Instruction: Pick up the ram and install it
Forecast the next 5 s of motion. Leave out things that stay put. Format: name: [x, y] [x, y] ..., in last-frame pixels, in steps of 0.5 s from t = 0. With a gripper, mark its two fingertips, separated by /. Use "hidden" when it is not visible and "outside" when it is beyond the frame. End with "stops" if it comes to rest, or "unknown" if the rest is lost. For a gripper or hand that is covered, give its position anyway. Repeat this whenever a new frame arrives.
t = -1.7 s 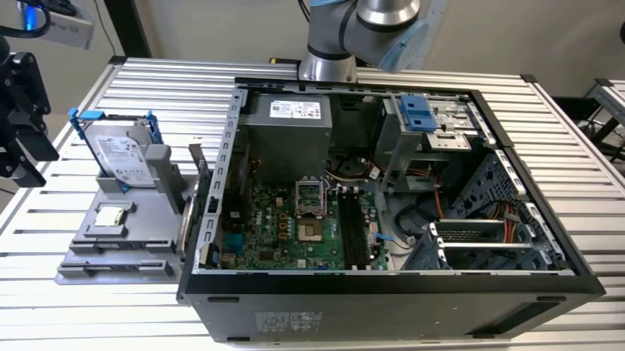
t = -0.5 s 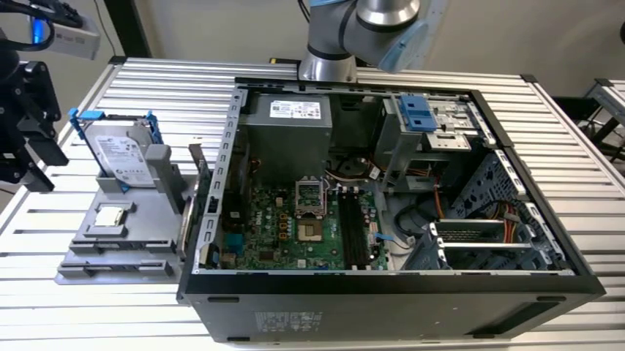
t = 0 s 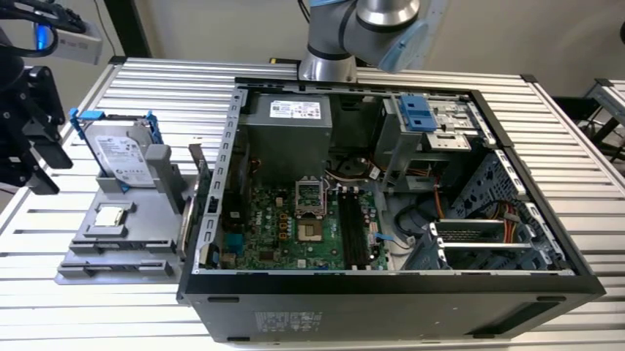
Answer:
gripper: [64, 143]/[28, 207] [68, 148]/[32, 212] [70, 152]/[36, 215] [73, 155]/[39, 218] [77, 161]/[44, 223] [81, 166]/[47, 228] [85, 171]/[52, 232] [87, 175]/[55, 237] [89, 181]/[58, 242] [91, 186]/[62, 247] [93, 191]/[66, 251]

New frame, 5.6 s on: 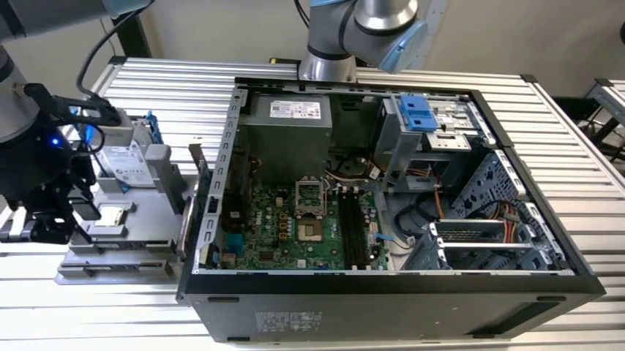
gripper: [94, 198]/[68, 258] [96, 203]/[71, 263] [98, 209]/[74, 269] [98, 213]/[75, 273] [99, 217]/[76, 276] [100, 218]/[77, 277] stops

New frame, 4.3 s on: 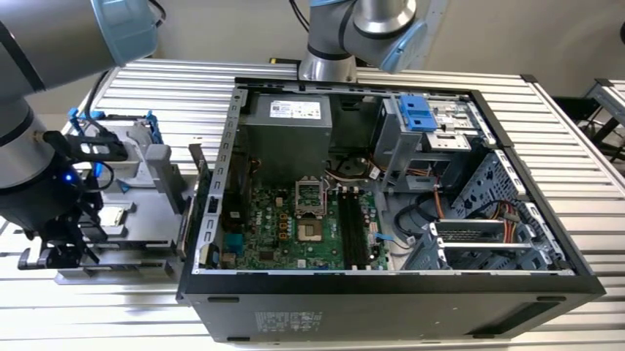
gripper: [101, 221]/[79, 280] [102, 222]/[79, 281] [102, 223]/[80, 282] [103, 227]/[81, 286] [103, 235]/[81, 295] [105, 241]/[83, 301] [107, 238]/[85, 298] [109, 237]/[87, 296] [110, 239]/[89, 297] [110, 239]/[89, 297] [104, 270]/[104, 270]

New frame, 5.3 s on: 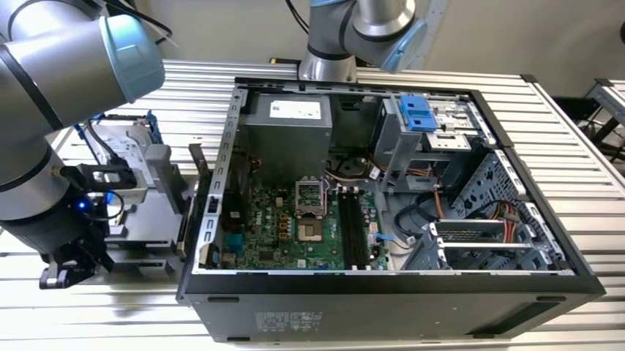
gray RAM stick: [114, 267] [114, 267] [113, 265] [109, 262] [105, 257] [102, 254] [99, 251] [96, 248] [94, 245] [92, 243] [90, 240]
gripper: [104, 270]/[104, 270] [104, 270]/[104, 270] [104, 270]/[104, 270] [100, 266]/[100, 266] [95, 261]/[95, 261] [92, 258]/[92, 258] [89, 255]/[89, 255] [86, 252]/[86, 252] [82, 248]/[82, 248] [79, 245]/[79, 245] [77, 243]/[77, 243]

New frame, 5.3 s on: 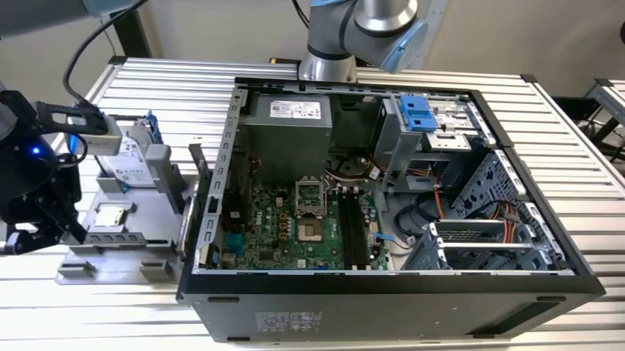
gray RAM stick: [89, 239] [87, 237] [86, 234] [84, 232] [82, 230] [80, 227] [79, 225] [77, 223] [74, 219] [71, 215] [68, 212]
gripper: [75, 241]/[75, 241] [74, 240]/[74, 240] [72, 238]/[72, 238] [69, 235]/[69, 235] [67, 233]/[67, 233] [65, 231]/[65, 231] [62, 228]/[62, 228] [59, 225]/[59, 225] [57, 223]/[57, 223] [54, 220]/[54, 220] [50, 216]/[50, 216]

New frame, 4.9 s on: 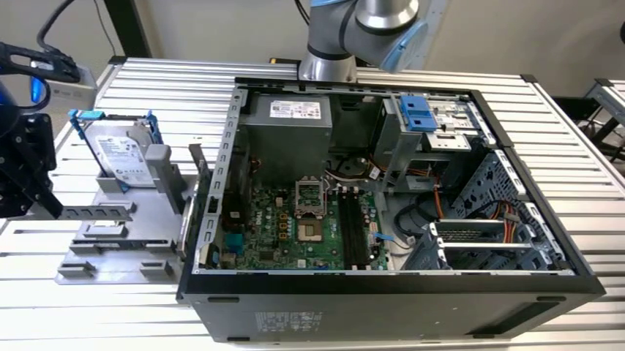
gray RAM stick: [69, 213] [65, 208] [60, 202] [60, 196] [60, 190] [58, 181] [55, 172] [53, 168] [53, 167] [57, 167] [62, 167]
gripper: [50, 216]/[50, 216] [45, 211]/[45, 211] [40, 205]/[40, 205] [38, 200]/[38, 200] [40, 194]/[40, 194] [38, 185]/[38, 185] [37, 175]/[37, 175] [32, 169]/[32, 169] [32, 169]/[32, 169] [35, 169]/[35, 169] [41, 169]/[41, 169]

